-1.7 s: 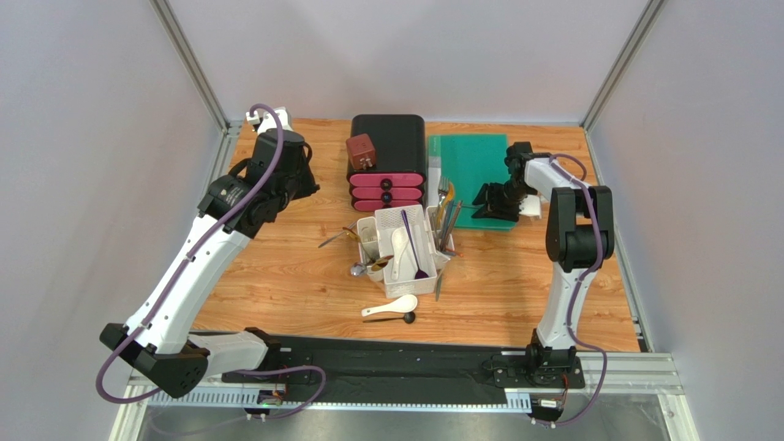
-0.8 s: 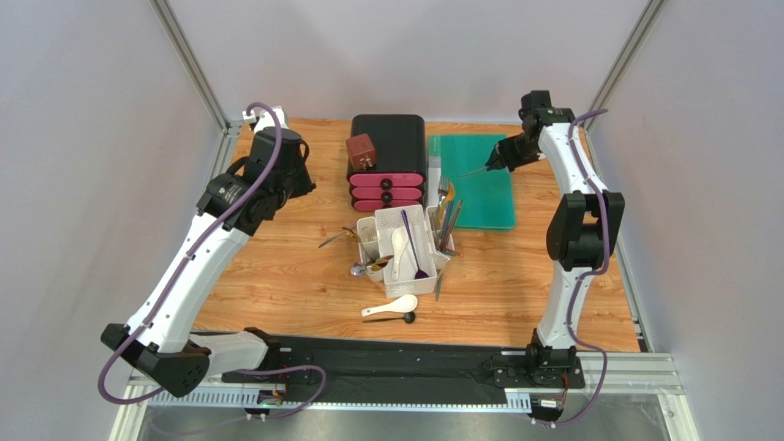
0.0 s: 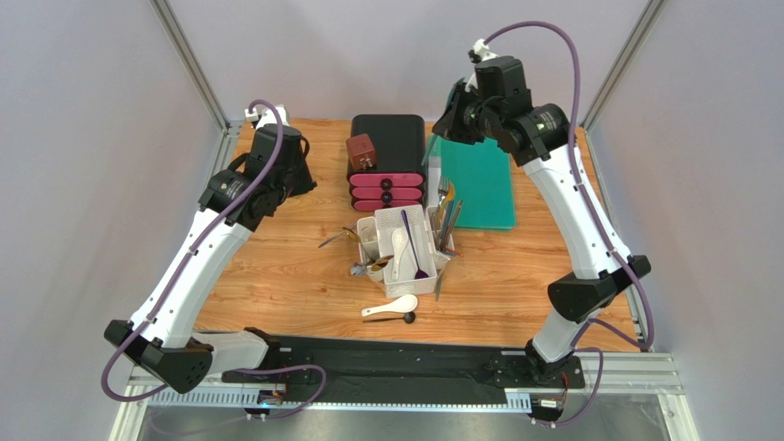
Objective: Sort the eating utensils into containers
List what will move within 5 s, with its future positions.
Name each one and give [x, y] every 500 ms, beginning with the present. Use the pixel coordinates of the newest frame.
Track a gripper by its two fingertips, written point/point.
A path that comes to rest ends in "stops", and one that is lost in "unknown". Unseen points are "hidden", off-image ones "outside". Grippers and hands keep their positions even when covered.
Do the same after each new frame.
teal knife: [441, 125] [398, 157] [368, 188] [363, 205] [365, 214] stops
robot's left gripper: [301, 177]/[309, 175] [306, 190]/[315, 188] [295, 199]/[304, 196] [291, 206]/[300, 203] [292, 211]/[303, 206] [299, 222]/[320, 217] [318, 213]/[337, 213] [326, 228]/[344, 228] [329, 229]/[345, 230] [331, 237]/[345, 238] [332, 238]/[340, 238]
robot's right gripper: [440, 129]/[441, 129] [391, 175]/[391, 175] [366, 197]/[366, 197] [368, 213]/[368, 213] [370, 223]/[371, 223] [359, 222]/[378, 212] [391, 153]/[417, 147] [451, 145]/[476, 146] [466, 151]/[491, 155] [471, 153]/[496, 158] [472, 153]/[496, 158]

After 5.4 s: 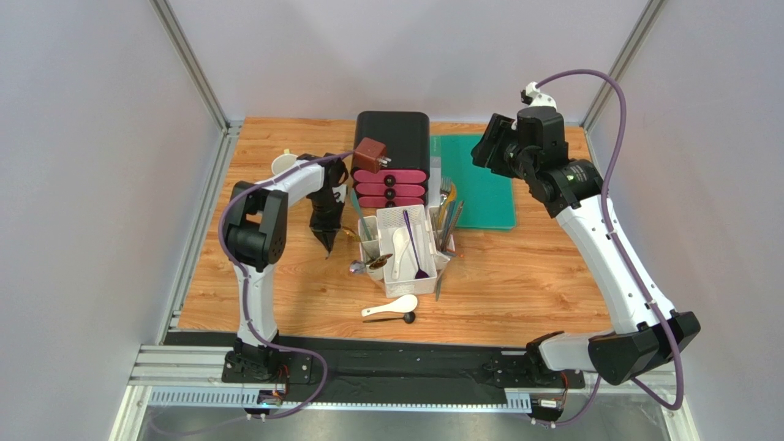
copper fork: [332, 239] [328, 244] [328, 246] [328, 246] [327, 246] [326, 249] [325, 255] [325, 257] [326, 263] [325, 265] [335, 263]

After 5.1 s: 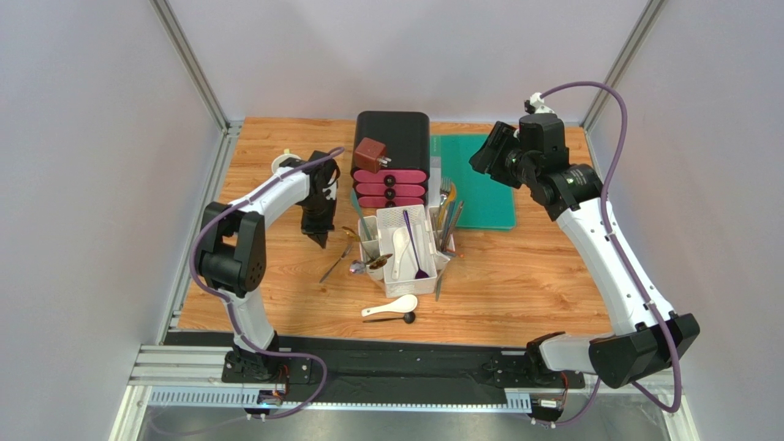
copper fork: [336, 263] [336, 263] [336, 263] [336, 263] [336, 264] [334, 266] [328, 262] [327, 230] [371, 188] [413, 180] [432, 190]
robot's left gripper: [326, 247]/[326, 247] [328, 251]/[331, 251] [335, 259]/[338, 259] [335, 261]/[339, 262] [338, 263]/[338, 263] [337, 263]/[337, 263] [332, 256]/[332, 256] [323, 225]/[323, 225] [373, 173]/[373, 173] [419, 178]/[419, 178] [438, 185]/[438, 185]
robot's right gripper: [473, 160]/[493, 168] [472, 166]/[492, 174] [473, 167]/[492, 176] [473, 167]/[493, 176] [476, 166]/[496, 175] [478, 166]/[497, 175] [474, 167]/[493, 176] [468, 175]/[483, 184] [473, 186]/[487, 196] [482, 190]/[496, 201] [481, 192]/[495, 203]

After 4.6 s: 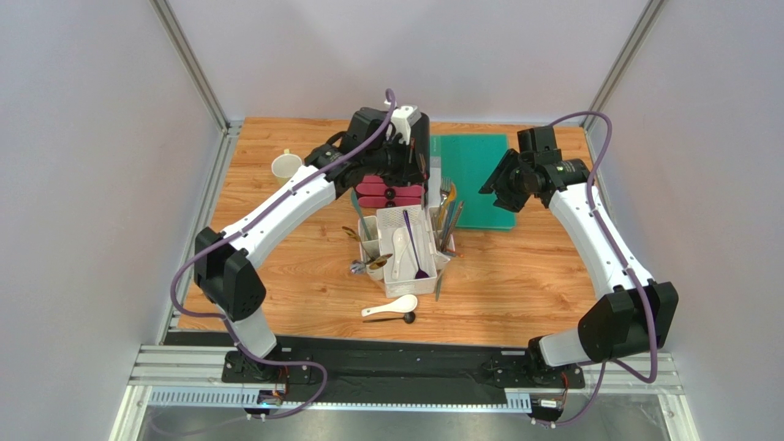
copper fork: [424, 181] [436, 193] [439, 207] [441, 216] stops
teal spoon: [441, 277] [441, 277] [441, 277] [441, 277] [441, 277] [441, 277] [441, 277] [441, 277] [449, 281] [465, 265] [473, 195]
robot's left gripper: [425, 180]/[425, 180] [442, 187]/[442, 187] [445, 204]/[445, 204] [441, 214]/[443, 215] [422, 196]/[429, 200] [348, 199]/[356, 199] [330, 223]/[337, 223] [329, 228]/[335, 228] [326, 241]/[331, 241] [321, 238]/[327, 237] [314, 242]/[320, 242]
robot's right gripper: [482, 191]/[496, 202] [481, 194]/[495, 205] [480, 200]/[494, 211] [481, 215]/[495, 226] [482, 217]/[496, 228] [482, 244]/[498, 256] [450, 255]/[469, 264] [440, 264]/[458, 272] [450, 271]/[451, 271] [470, 274]/[470, 275] [477, 197]/[478, 197]

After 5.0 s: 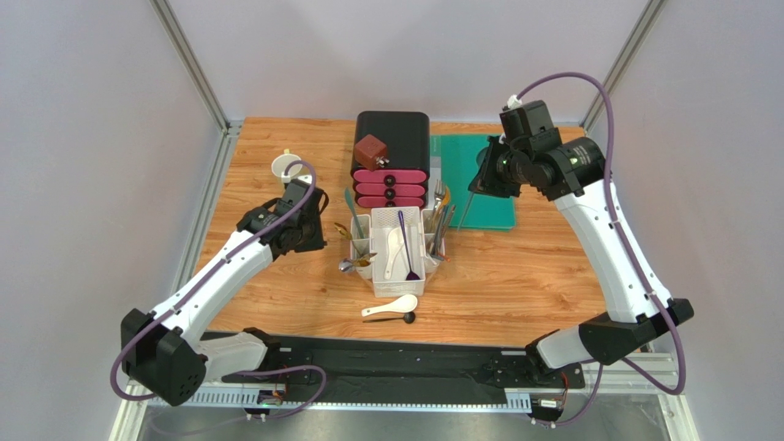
teal spoon: [473, 192] [432, 201] [403, 217] [397, 238] [396, 243] [389, 255] stops
robot's left gripper: [315, 243]/[320, 242] [320, 232]/[326, 231] [315, 235]/[320, 234] [313, 244]/[317, 243] [314, 242]/[318, 241] [315, 240]/[319, 239] [312, 243]/[321, 242] [294, 243]/[305, 244] [311, 264]/[321, 264] [334, 264]/[343, 263] [324, 208]/[334, 207]
robot's right gripper: [476, 189]/[476, 189] [425, 201]/[426, 201] [401, 216]/[402, 216] [399, 240]/[399, 240] [396, 243]/[397, 243] [394, 244]/[403, 245] [388, 186]/[402, 187] [453, 189]/[469, 198] [460, 230]/[473, 241] [444, 244]/[457, 254] [448, 224]/[462, 233]

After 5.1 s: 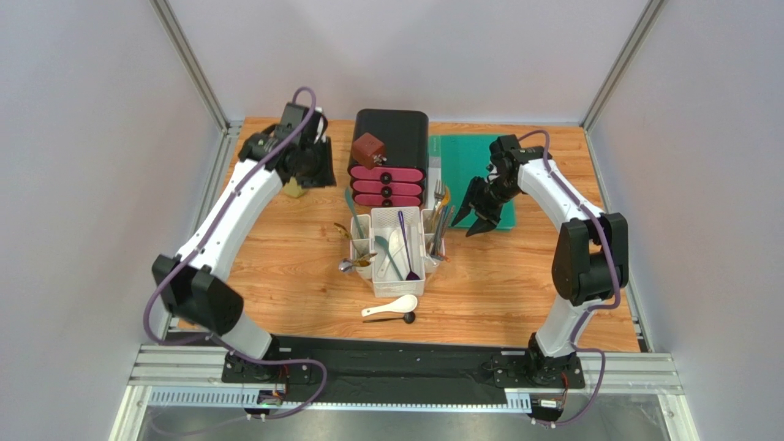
robot's left gripper: [327, 185]/[336, 184] [347, 156]/[355, 155] [344, 159]/[352, 158] [312, 199]/[320, 197] [333, 250]/[340, 248] [346, 246]/[353, 245] [345, 238]/[353, 237] [316, 228]/[328, 226] [322, 249]/[333, 254] [354, 287]/[361, 297] [373, 296]/[379, 307]
robot's right gripper: [454, 224]/[468, 233] [465, 224]/[477, 234] [465, 223]/[477, 233] [455, 235]/[466, 243] [436, 246]/[447, 252] [435, 245]/[446, 251] [433, 238]/[445, 244] [440, 235]/[454, 243] [452, 252]/[466, 261] stops

